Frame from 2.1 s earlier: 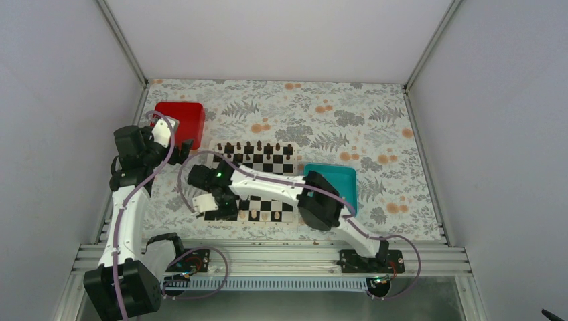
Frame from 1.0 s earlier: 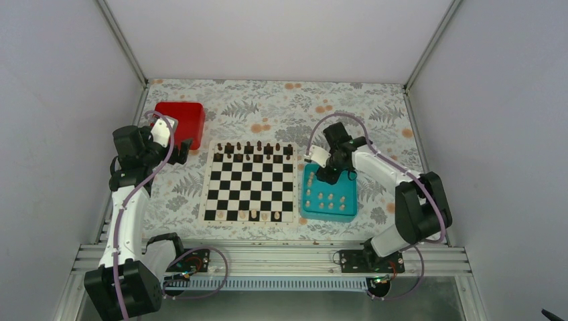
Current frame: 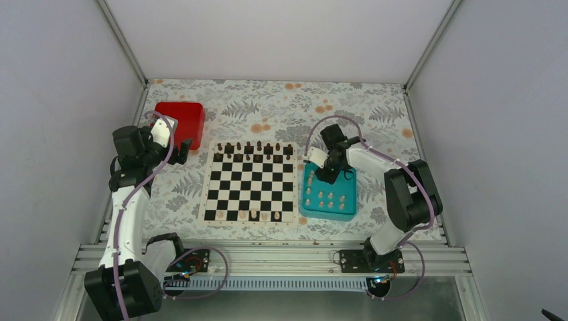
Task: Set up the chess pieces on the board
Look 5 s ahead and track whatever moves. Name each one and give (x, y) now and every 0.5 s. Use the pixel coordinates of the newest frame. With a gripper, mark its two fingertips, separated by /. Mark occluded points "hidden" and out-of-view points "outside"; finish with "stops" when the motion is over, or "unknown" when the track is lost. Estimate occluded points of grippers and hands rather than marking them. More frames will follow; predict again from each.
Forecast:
robot's right gripper: (320, 179)/(323, 172) (322, 178)/(323, 176) (299, 181)/(300, 179) (290, 208)/(291, 205) (287, 214)/(287, 212) (286, 216)/(286, 213) (290, 211)/(290, 198) (316, 179)/(321, 168) (316, 176)/(320, 169) (313, 175)/(317, 168) (312, 175)/(315, 169)

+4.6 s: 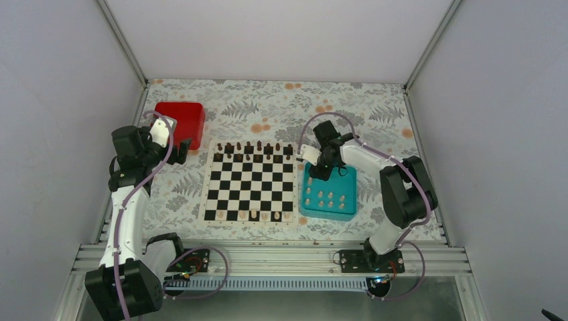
robot's left gripper: (162, 128)/(190, 140) (162, 128)/(190, 140) (162, 128)/(190, 140) (159, 128)/(187, 139) (154, 128)/(184, 138) (153, 128)/(182, 137) stops
robot's right gripper: (313, 176)/(316, 169) (312, 175)/(314, 170) (314, 160)/(316, 158) (274, 161)/(274, 157) (229, 193)/(228, 190) (210, 205)/(209, 203) (211, 212)/(210, 209) stops

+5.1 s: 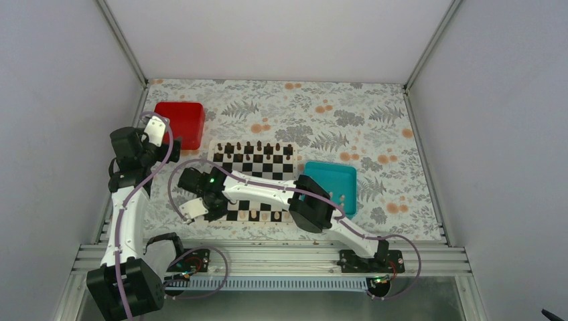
robot's right gripper: (209, 215)/(208, 212) (209, 214)/(207, 212) (209, 214)/(208, 212) (211, 216)/(208, 211) (209, 212)/(204, 202) (251, 164)/(251, 152) (301, 174)/(304, 163) (313, 179)/(317, 169) (310, 181)/(314, 172) (310, 181)/(312, 176) (312, 172)/(312, 170)

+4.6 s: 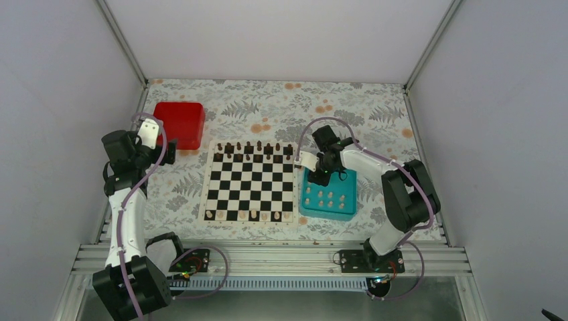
robot's right gripper: (310, 180)/(311, 177) (310, 163)/(311, 161) (262, 182)/(262, 180) (233, 212)/(233, 209) (231, 214)/(231, 212) (231, 215)/(230, 213) (230, 215)/(230, 213) (232, 215)/(229, 205) (263, 162)/(265, 149) (299, 178)/(301, 169) (308, 184)/(310, 175)

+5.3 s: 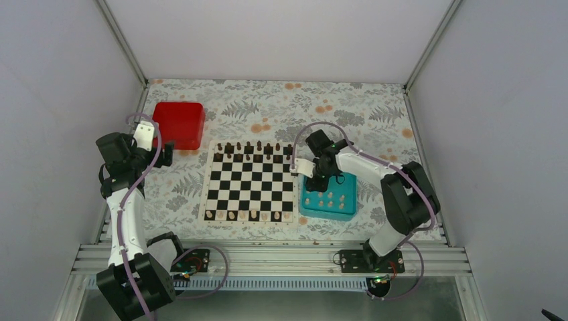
robot's right gripper: (309, 189)/(311, 181) (309, 189)/(309, 186) (308, 172)/(308, 170) (267, 166)/(267, 164) (231, 187)/(231, 184) (214, 201)/(213, 198) (213, 204)/(212, 201) (212, 204)/(212, 202) (212, 205)/(211, 203) (211, 206)/(210, 199) (225, 175)/(225, 165)

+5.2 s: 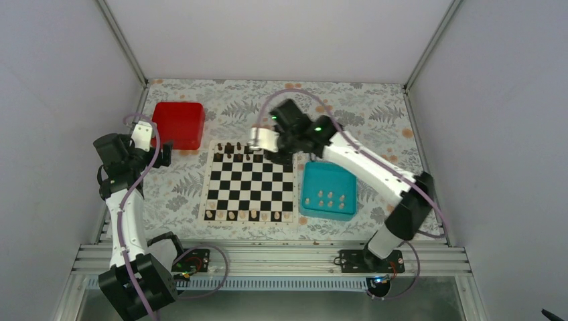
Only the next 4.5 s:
robot's right gripper: (266, 156)/(267, 146) (316, 185)/(318, 176) (320, 194)/(323, 185) (320, 195)/(322, 190) (318, 175)/(318, 173) (260, 159)/(260, 157) (231, 200)/(230, 198) (222, 205)/(222, 202) stops

